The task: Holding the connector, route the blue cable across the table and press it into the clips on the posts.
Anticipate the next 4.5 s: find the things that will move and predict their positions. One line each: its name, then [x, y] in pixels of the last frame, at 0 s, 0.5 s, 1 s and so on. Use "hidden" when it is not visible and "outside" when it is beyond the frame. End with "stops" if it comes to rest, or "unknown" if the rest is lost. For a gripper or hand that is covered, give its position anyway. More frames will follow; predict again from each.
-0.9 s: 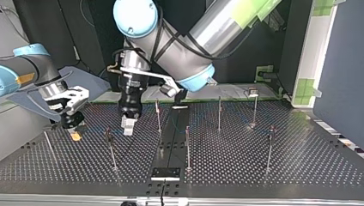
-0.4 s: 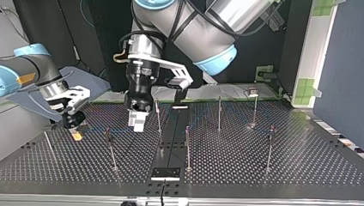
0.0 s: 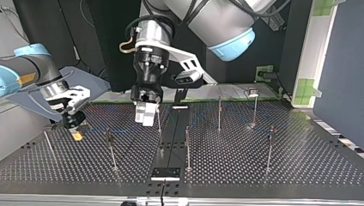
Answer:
robot's left gripper: [142, 120] [156, 105] [164, 90] [174, 76] [182, 63] [192, 51] [196, 49] stops

